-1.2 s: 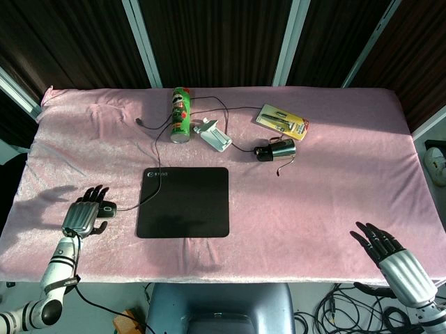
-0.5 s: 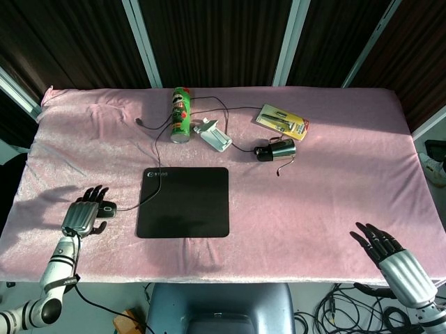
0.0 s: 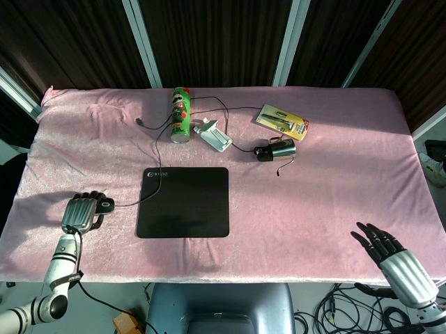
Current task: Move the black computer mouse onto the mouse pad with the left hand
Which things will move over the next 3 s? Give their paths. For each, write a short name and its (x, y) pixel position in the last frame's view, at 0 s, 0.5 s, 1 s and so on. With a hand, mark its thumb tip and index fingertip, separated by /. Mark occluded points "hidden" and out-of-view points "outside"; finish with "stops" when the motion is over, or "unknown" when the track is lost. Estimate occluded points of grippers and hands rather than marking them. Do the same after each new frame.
black computer mouse: (98, 205) (127, 208) (162, 211) (180, 214) stops
left robot hand: (102, 215)/(104, 195) (131, 217)/(134, 198) (165, 221)/(171, 201) (177, 228)/(186, 203) (144, 238)/(154, 204) (90, 253)/(96, 215) (67, 266)/(68, 228)

